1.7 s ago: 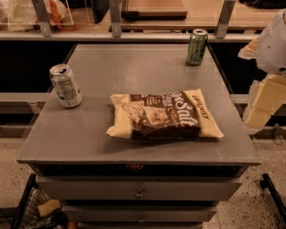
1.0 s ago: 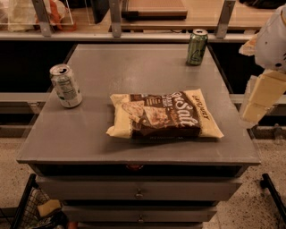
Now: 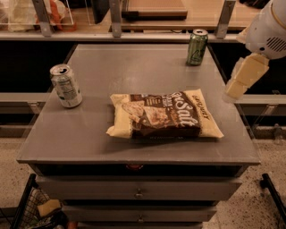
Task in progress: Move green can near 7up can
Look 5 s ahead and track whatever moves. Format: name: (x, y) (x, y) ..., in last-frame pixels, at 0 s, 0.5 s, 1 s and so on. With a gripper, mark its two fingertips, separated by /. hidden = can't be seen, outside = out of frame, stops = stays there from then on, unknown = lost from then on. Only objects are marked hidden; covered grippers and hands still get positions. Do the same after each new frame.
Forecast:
green soda can: (197, 47) (197, 47) (197, 47) (197, 47) (197, 47) (197, 47) (197, 47) (197, 47) (195, 47) (192, 44) (185, 37)
robot gripper: (227, 100)/(237, 38) (211, 80)/(222, 30) (203, 71)/(215, 26) (198, 70)/(215, 29) (193, 66)/(213, 32) (189, 61)/(210, 33) (185, 56)/(203, 34) (182, 53)/(198, 35) (184, 47)/(192, 39) (183, 44)/(190, 36) (177, 38)/(185, 29)

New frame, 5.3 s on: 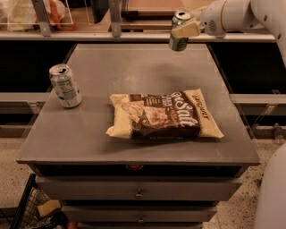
green soda can: (180, 31) (176, 34) (163, 39) (145, 52) (126, 65) (115, 68) (104, 72) (98, 72) (94, 72) (92, 73) (92, 74)
robot gripper: (172, 33)/(180, 22) (169, 37)/(176, 25) (156, 43)/(162, 29) (140, 57)/(143, 40) (123, 69)/(124, 51) (113, 72)/(113, 54) (102, 75)/(101, 57) (96, 76)/(94, 58) (92, 77)/(90, 59) (90, 78)/(88, 60) (93, 81)/(87, 56)

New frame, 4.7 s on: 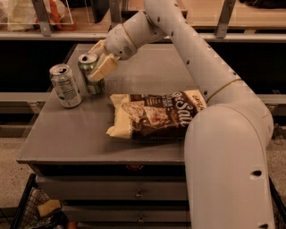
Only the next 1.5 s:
robot gripper: (90, 79)/(87, 60) (95, 82)/(87, 54) (100, 84)/(87, 47) (103, 86)/(88, 43)

